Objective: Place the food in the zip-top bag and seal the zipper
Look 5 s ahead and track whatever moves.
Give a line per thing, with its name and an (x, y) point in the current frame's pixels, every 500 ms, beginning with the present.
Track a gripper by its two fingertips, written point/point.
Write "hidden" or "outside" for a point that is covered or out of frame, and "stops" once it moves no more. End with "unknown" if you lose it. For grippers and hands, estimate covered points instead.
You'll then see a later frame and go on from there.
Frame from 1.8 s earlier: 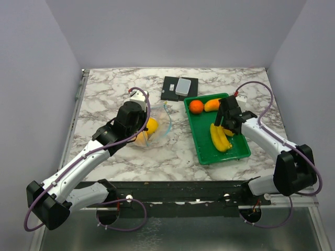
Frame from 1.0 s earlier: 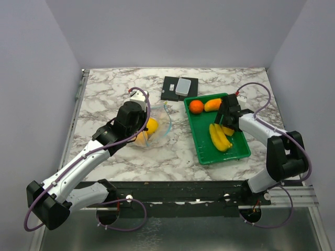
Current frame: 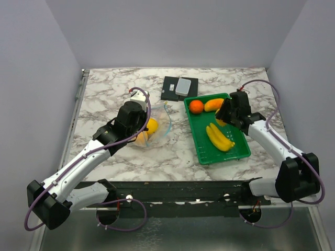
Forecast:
yellow pear-shaped fruit: (221, 118) (202, 113) (182, 114) (163, 122) (159, 125) (157, 129) (155, 134) (155, 136) stops
robot's right gripper: (219, 115)/(228, 119) (204, 108)/(213, 110) (176, 117)/(184, 115) (158, 124)/(167, 121) (153, 122)/(163, 119) (151, 127)/(166, 121) (159, 123)/(175, 118) (184, 130)/(201, 128) (211, 145)/(228, 149) (224, 145)/(236, 152) (225, 141)/(236, 148)

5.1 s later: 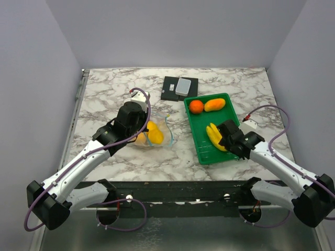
yellow banana bunch: (217, 138) (217, 138) (216, 137) (215, 128) (212, 119) (203, 118) (192, 122) (181, 125) (169, 126) (156, 127) (148, 127)
robot's right gripper: (226, 142)/(236, 149) (227, 142)/(234, 146) (231, 144)/(231, 145) (232, 135)/(232, 135) (231, 123)/(231, 123) (223, 119)/(223, 119) (211, 122)/(211, 122) (200, 121)/(200, 121) (190, 123)/(190, 123) (180, 123)/(180, 123) (174, 125)/(174, 125)

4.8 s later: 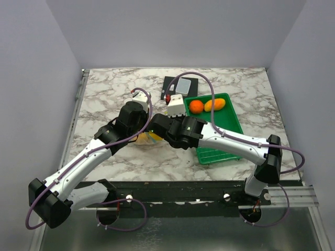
yellow banana bunch: (148, 127) hidden hidden (148, 119) (148, 120) (146, 121) (146, 122) stops
robot's left gripper: (148, 119)/(148, 119) (148, 119)/(148, 119) (148, 119)/(148, 119) (150, 120)/(150, 120) (152, 122)/(152, 122) (154, 122)/(154, 122) (154, 122)/(154, 122) (153, 121)/(153, 121) stops
robot's right gripper: (177, 125)/(177, 125) (169, 124)/(169, 124) (166, 118)/(166, 118) (165, 114)/(165, 114) (161, 113)/(161, 113) (160, 115)/(160, 115) (155, 118)/(159, 115) (155, 118)/(164, 112) (164, 119)/(175, 113) (181, 111)/(194, 108) (188, 101)/(204, 100)

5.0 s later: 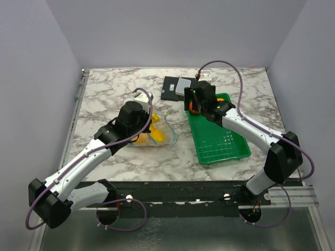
robot's right gripper: (188, 102)/(204, 101) (190, 98)/(206, 98) (189, 102)/(205, 102) (189, 102)/(203, 104) (193, 103)/(200, 104) (197, 102)/(201, 103) (194, 102)/(208, 104) (192, 102)/(207, 104) (193, 106)/(205, 107) (194, 106)/(205, 108) (197, 101)/(208, 103)

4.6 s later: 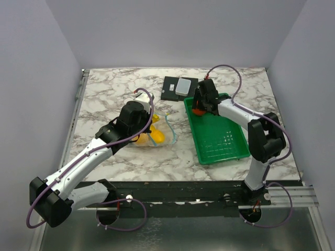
round orange: (199, 109) (195, 107) (185, 113) (169, 127) (162, 131) (158, 128) (156, 127) stops
robot's right gripper: (195, 106)/(207, 107) (196, 103)/(207, 104) (181, 111)/(192, 109) (166, 129)/(177, 124) (159, 131)/(170, 127) (152, 128)/(162, 125) (149, 127)/(160, 125) (150, 124)/(164, 121) (162, 118)/(179, 115) (183, 113)/(201, 112) (199, 105)/(217, 109)

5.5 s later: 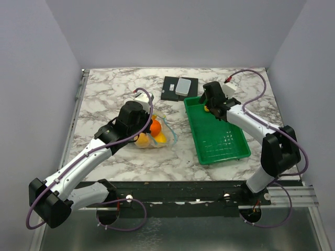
yellow-orange mango: (215, 105) (215, 105) (215, 105) (215, 105) (215, 105) (213, 106) (202, 108) (187, 114) (175, 121) (165, 128) (160, 132)
robot's right gripper: (206, 99)/(220, 109) (212, 98)/(222, 110) (213, 99)/(222, 111) (213, 99)/(220, 111) (214, 101)/(219, 109) (213, 101)/(220, 108) (200, 104)/(208, 108) (183, 117)/(191, 115) (172, 127)/(179, 122) (158, 134)/(165, 128) (155, 135)/(161, 129)

